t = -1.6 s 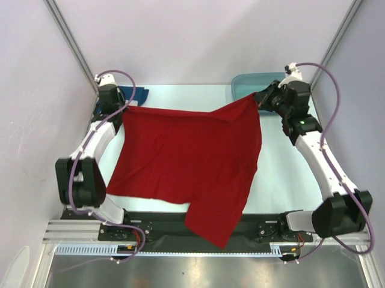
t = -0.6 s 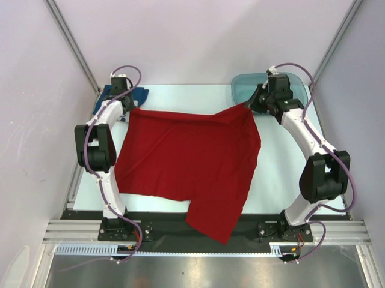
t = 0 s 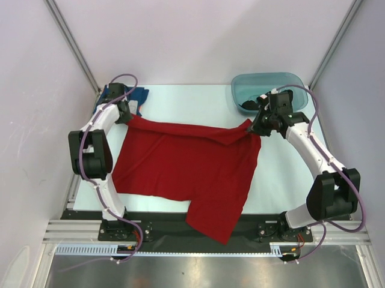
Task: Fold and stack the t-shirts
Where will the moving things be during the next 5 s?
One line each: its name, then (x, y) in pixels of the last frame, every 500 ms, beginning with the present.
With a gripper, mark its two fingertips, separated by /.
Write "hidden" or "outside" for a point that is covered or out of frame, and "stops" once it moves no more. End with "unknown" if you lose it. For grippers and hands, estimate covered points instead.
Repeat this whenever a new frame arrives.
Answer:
robot's left gripper: (125, 122)/(125, 122) (124, 131)/(124, 131) (125, 143)/(125, 143) (118, 145)/(127, 142) (128, 121)/(131, 120) (134, 126)/(136, 125) (131, 132)/(135, 130) (119, 135)/(125, 132) (118, 152)/(124, 149) (126, 162)/(129, 160) (129, 150)/(132, 148)
robot's right gripper: (248, 131)/(248, 131) (249, 144)/(249, 144) (250, 154)/(250, 154) (249, 160)/(260, 166) (248, 127)/(253, 129) (249, 130)/(254, 133) (252, 134)/(255, 136) (258, 122)/(264, 125) (238, 125)/(242, 125) (226, 148)/(229, 148) (225, 161)/(228, 161)

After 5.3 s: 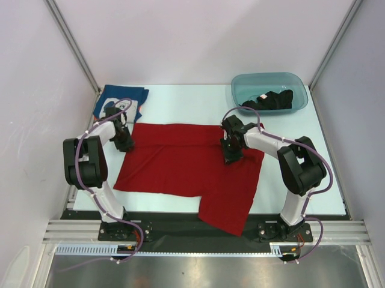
robot's left gripper: (130, 151)/(133, 150) (132, 150)/(133, 149) (129, 147)/(129, 147) (122, 143)/(123, 142) (105, 162)/(111, 158) (113, 182)/(119, 177) (114, 186)/(114, 186) (108, 183)/(111, 178) (116, 164)/(120, 159) (118, 162)/(123, 158) (118, 161)/(123, 157)
robot's right gripper: (225, 164)/(227, 164) (223, 164)/(225, 164) (224, 168)/(224, 168) (224, 168)/(224, 168) (224, 169)/(224, 169) (222, 182)/(222, 182) (222, 182)/(223, 182) (222, 159)/(227, 159) (231, 150)/(235, 150) (227, 151)/(231, 151) (226, 151)/(230, 150)

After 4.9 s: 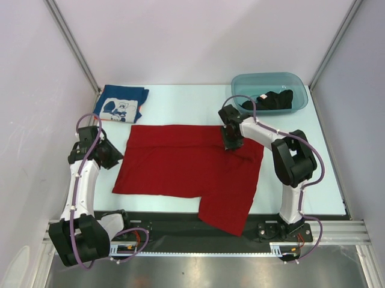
robot's left gripper: (118, 161)/(123, 157) (119, 162)/(123, 158) (118, 161)/(123, 157) (118, 161)/(123, 157) (119, 161)/(123, 157) (119, 160)/(123, 156) (119, 160)/(123, 156) (119, 161)/(124, 157) (120, 162)/(124, 158) (122, 161)/(126, 157) (130, 140)/(134, 136)
robot's right gripper: (228, 151)/(232, 150) (224, 153)/(230, 152) (225, 152)/(235, 150) (227, 141)/(239, 138) (226, 143)/(232, 142) (228, 150)/(234, 148) (227, 146)/(230, 145) (227, 145)/(227, 145) (223, 161)/(223, 161) (216, 156)/(227, 155) (244, 139)/(258, 145)

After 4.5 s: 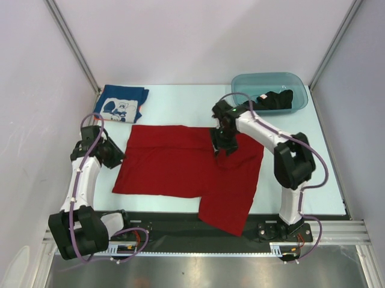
robot's left gripper: (122, 161)/(126, 157) (130, 140)/(134, 136) (140, 137)/(143, 134) (141, 136)/(144, 134) (141, 136)/(144, 133) (140, 135)/(143, 132) (141, 125)/(144, 123) (140, 133)/(142, 131) (137, 136)/(142, 133) (148, 133)/(153, 130) (147, 136)/(153, 133)
robot's right gripper: (216, 156)/(227, 155) (244, 139)/(258, 145) (244, 146)/(255, 153) (246, 151)/(247, 152) (244, 153)/(244, 153) (247, 156)/(255, 163) (256, 127)/(262, 133) (260, 129)/(260, 129) (261, 127)/(270, 134) (243, 158)/(253, 164) (240, 158)/(250, 162)

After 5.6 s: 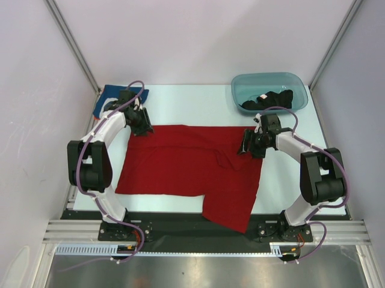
robot's left gripper: (148, 135)/(154, 132) (149, 135)/(154, 133) (149, 135)/(155, 133) (149, 135)/(155, 133) (149, 135)/(155, 133) (149, 136)/(155, 133) (132, 155)/(138, 152) (113, 193)/(117, 187) (113, 192)/(116, 186) (117, 189)/(117, 189) (115, 187)/(115, 187)
robot's right gripper: (238, 154)/(248, 157) (237, 162)/(245, 165) (250, 166)/(256, 168) (221, 151)/(226, 150) (219, 162)/(220, 162) (210, 167)/(220, 166) (219, 184)/(231, 180) (220, 196)/(231, 192) (221, 200)/(232, 197) (226, 205)/(238, 202) (240, 225)/(250, 222)

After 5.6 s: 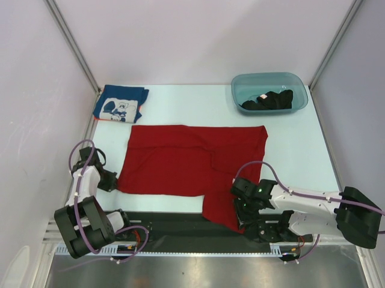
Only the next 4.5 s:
red t-shirt: (198, 166) (198, 166) (197, 162) (195, 157) (194, 152) (194, 150) (195, 149) (195, 148) stops
robot's left gripper: (116, 187)/(116, 187) (116, 187)/(116, 187) (113, 187)/(113, 187) (115, 194)/(115, 194) (112, 164)/(112, 164) (121, 148)/(121, 148) (126, 146)/(126, 146) (127, 145)/(127, 145) stops
robot's right gripper: (239, 229)/(244, 228) (243, 227)/(243, 227) (247, 199)/(247, 199) (260, 196)/(260, 196) (261, 156)/(261, 156) (259, 140)/(259, 140) (261, 137)/(261, 137) (259, 129)/(259, 129) (256, 127)/(256, 127) (253, 121)/(253, 121)

